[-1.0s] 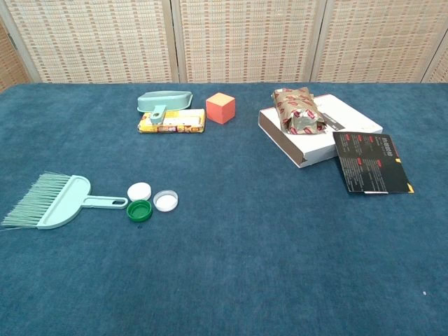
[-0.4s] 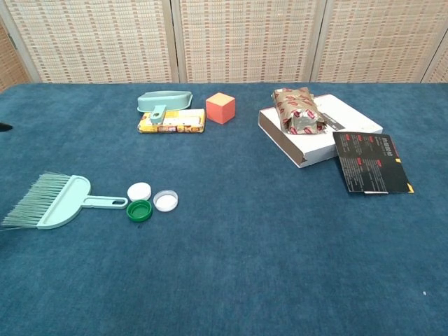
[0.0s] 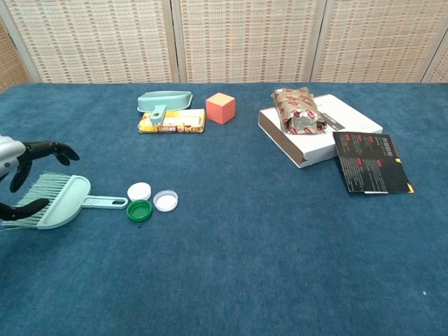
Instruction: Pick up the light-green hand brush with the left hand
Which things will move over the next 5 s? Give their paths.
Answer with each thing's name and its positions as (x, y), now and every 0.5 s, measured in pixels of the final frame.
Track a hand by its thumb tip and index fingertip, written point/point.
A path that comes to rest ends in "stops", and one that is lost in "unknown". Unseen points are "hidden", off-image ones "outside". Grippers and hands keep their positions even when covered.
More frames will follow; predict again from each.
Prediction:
light-green hand brush: (59, 202) (59, 202) (59, 202) (57, 206) (67, 180) (92, 164) (135, 184) (171, 183) (162, 168) (53, 177) (41, 197)
white bottle cap: (139, 192) (139, 192) (139, 192) (139, 192) (139, 192) (139, 192) (152, 193) (185, 197) (211, 200) stops
green bottle cap: (139, 211) (139, 211) (139, 211) (139, 211) (139, 211) (139, 211) (147, 216) (170, 229) (191, 239) stops
translucent bottle cap: (165, 201) (165, 201) (165, 201) (165, 201) (165, 201) (165, 201) (171, 205) (187, 213) (202, 218) stops
left robot hand: (48, 202)/(78, 158) (89, 214)/(114, 177) (99, 219)/(119, 190) (97, 209)/(109, 196) (105, 172)/(112, 155) (106, 136)/(110, 127) (153, 158)/(155, 147) (190, 161)/(194, 148) (186, 153)/(191, 137) (91, 177)/(103, 153) (76, 200)/(102, 142)

